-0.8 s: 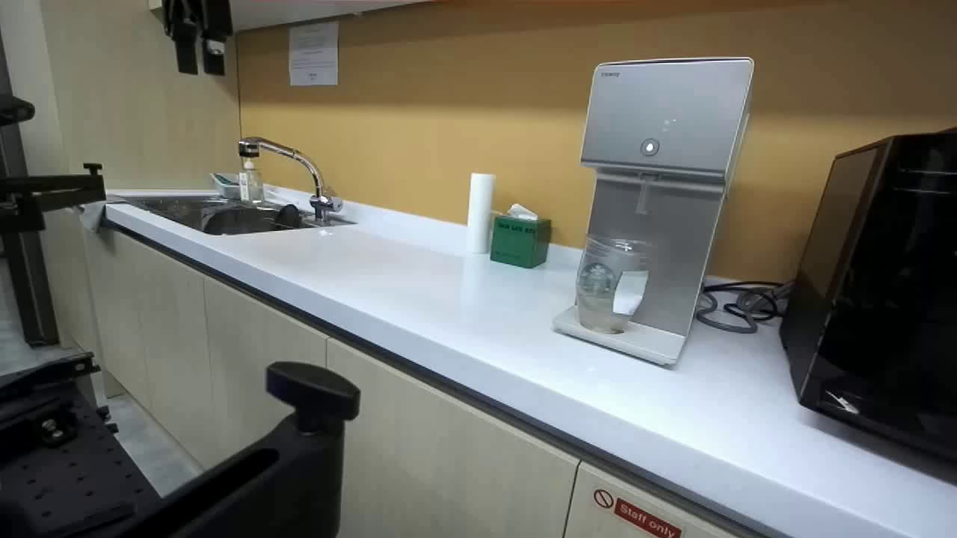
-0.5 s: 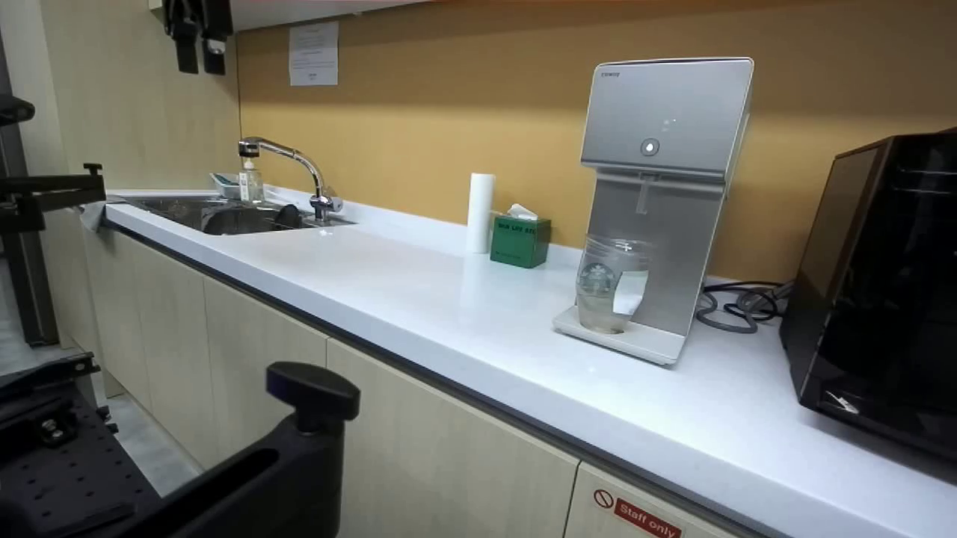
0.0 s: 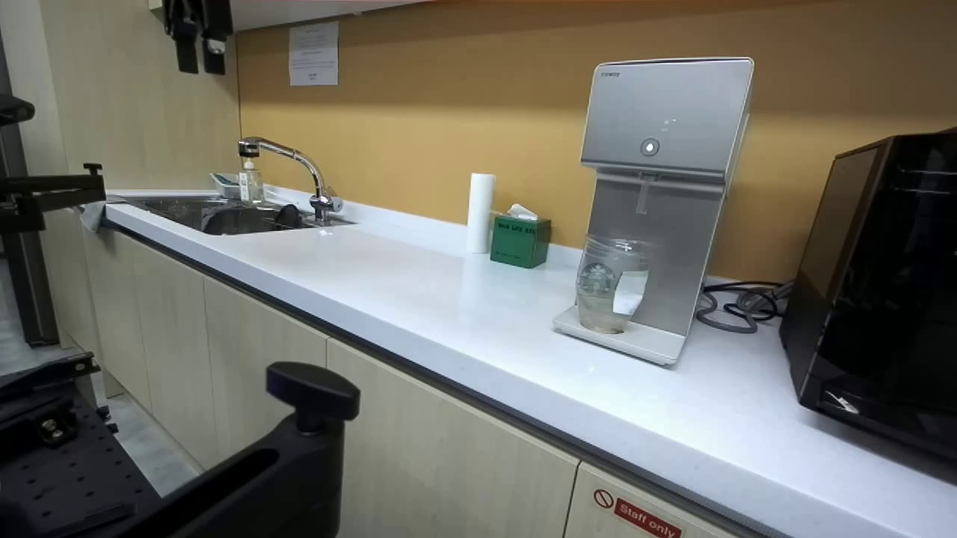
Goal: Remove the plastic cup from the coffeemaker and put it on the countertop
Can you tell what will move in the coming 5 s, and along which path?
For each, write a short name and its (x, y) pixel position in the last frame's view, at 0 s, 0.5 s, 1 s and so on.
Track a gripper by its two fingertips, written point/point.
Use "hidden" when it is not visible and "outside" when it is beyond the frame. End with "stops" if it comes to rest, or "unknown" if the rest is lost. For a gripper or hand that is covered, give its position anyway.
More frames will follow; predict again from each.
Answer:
gripper: (215, 74)/(189, 72) (266, 73)/(244, 76) (354, 70)/(333, 79) (382, 84)/(352, 86) (422, 100)/(390, 101) (497, 157)/(464, 153) (537, 176)/(505, 168) (547, 180)/(514, 173) (609, 199)/(571, 189) (647, 226)/(608, 213) (657, 241)/(617, 226)

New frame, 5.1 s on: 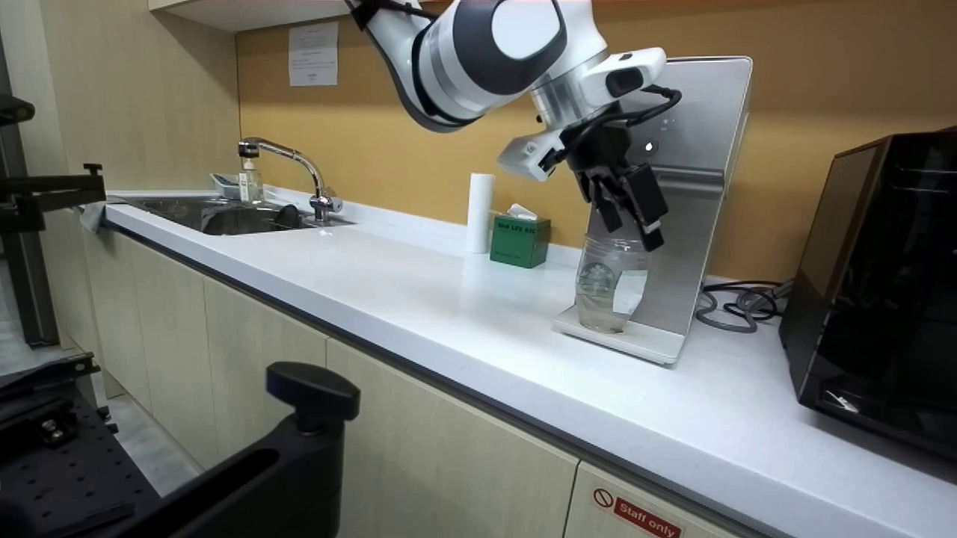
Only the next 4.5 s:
clear plastic cup: (612, 284) (612, 284) (611, 284) (610, 284) (632, 287) (587, 279) (508, 271) (488, 289) stops
gripper: (656, 246)/(617, 231) (649, 262)/(612, 245) (642, 271)/(616, 254) (634, 262)/(625, 255) (651, 246)/(649, 245) (612, 241)/(610, 240) (533, 242)/(532, 240) (511, 262)/(510, 260) (513, 269)/(511, 266) (516, 280)/(498, 255)

